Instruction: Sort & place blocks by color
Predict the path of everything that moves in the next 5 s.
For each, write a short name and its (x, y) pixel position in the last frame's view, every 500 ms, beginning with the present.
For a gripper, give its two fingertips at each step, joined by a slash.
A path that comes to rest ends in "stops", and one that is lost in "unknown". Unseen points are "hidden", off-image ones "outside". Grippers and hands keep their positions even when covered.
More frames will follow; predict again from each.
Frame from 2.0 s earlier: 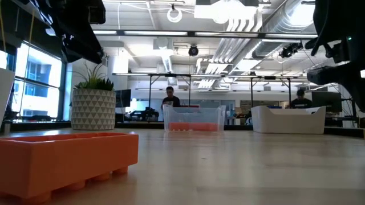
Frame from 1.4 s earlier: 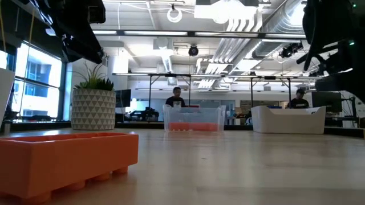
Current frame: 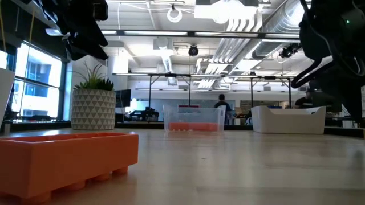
yellow block: (364, 134) (364, 134) hidden hidden (327, 121) (287, 103) (282, 96) (289, 100) hidden hidden hidden
robot's right gripper: outside/(363, 121) outside outside outside (339, 132)/(332, 128) (273, 102)/(275, 99) (277, 100)/(281, 97) (276, 105)/(289, 99) (263, 97)/(280, 93) (262, 86)/(284, 85) (309, 75)/(346, 72)

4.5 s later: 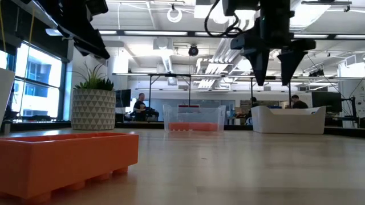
robot's left gripper: (109, 57)/(104, 49) (110, 58)/(105, 50) (110, 57)/(105, 50) (110, 58)/(105, 51) (111, 58)/(107, 51) (112, 58)/(109, 52) (112, 59)/(110, 52) (113, 60)/(113, 54) stops
robot's right gripper: (260, 86)/(283, 86) (304, 76)/(339, 73) outside outside outside outside outside outside outside outside outside

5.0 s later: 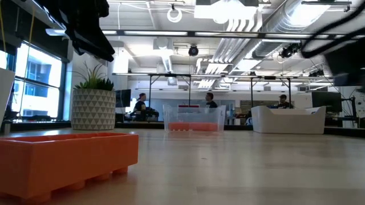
orange block: hidden (216, 88) (210, 87) (204, 91) (204, 114) (197, 121) stops
robot's left gripper: (113, 60)/(114, 54) (113, 60)/(112, 54) (113, 60)/(113, 54) (113, 60)/(113, 54) (113, 60)/(113, 54) (112, 62)/(113, 55) (117, 46)/(119, 33) (135, 32)/(140, 15) (113, 53)/(125, 31) (106, 22)/outside (116, 19)/outside
robot's right gripper: outside (234, 104)/(236, 104) (192, 78)/(197, 79) (200, 94)/(205, 95) (195, 95)/(206, 98) (184, 70)/(196, 75) (184, 67)/(196, 72) (197, 77)/(210, 79) (205, 80)/(217, 81) (204, 80)/(216, 81) (212, 83)/(222, 82)

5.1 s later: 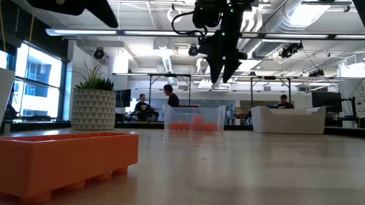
orange block: (64, 164) (64, 164) (64, 164) (63, 164) (63, 163) (73, 156) (116, 114) (148, 85) (160, 78) (168, 90) (175, 107)
robot's left gripper: (115, 26)/outside (101, 53)/(129, 26) (96, 84)/(128, 60) (91, 113)/(124, 92) (84, 164)/(121, 152) (90, 174)/(105, 173) (123, 112)/(131, 111) (156, 80)/(161, 79) (159, 79)/(163, 78) (176, 79)/(179, 77) (183, 81)/(188, 79)
robot's right gripper: (213, 83)/(223, 83) (215, 83)/(225, 83) (215, 83)/(225, 83) (212, 83)/(224, 83) (211, 82)/(222, 83) (210, 82)/(221, 83) (216, 84)/(226, 83) (232, 86)/(240, 83) (232, 86)/(243, 83) (231, 85)/(244, 83) (228, 84)/(243, 83)

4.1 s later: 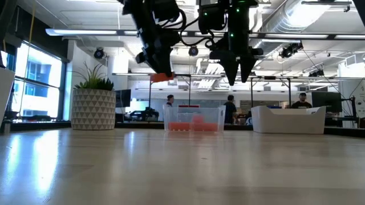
orange block: (162, 77) (169, 93) (176, 110) (184, 126) stops
robot's left gripper: (164, 78)/(167, 77) (177, 82)/(181, 81) (184, 80)/(189, 78) (179, 79)/(185, 76) (163, 46)/(166, 38) (124, 40)/(126, 30) (97, 59)/(100, 51) (97, 70)/(100, 61) (100, 74)/(103, 66) stops
robot's right gripper: (232, 86)/(243, 83) (230, 85)/(244, 83) (227, 84)/(243, 83) (225, 82)/(241, 81) (212, 77)/(228, 77) (195, 75)/(210, 78) (191, 75)/(206, 79) (193, 77)/(206, 80) (215, 65)/(225, 65) (237, 51)/(243, 59) (260, 57)/(261, 69)

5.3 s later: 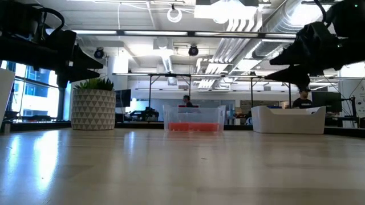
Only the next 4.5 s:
robot's right gripper: (268, 62)/(267, 75) (276, 46)/(270, 61) (283, 37)/(276, 51) (277, 53)/(275, 66) stops

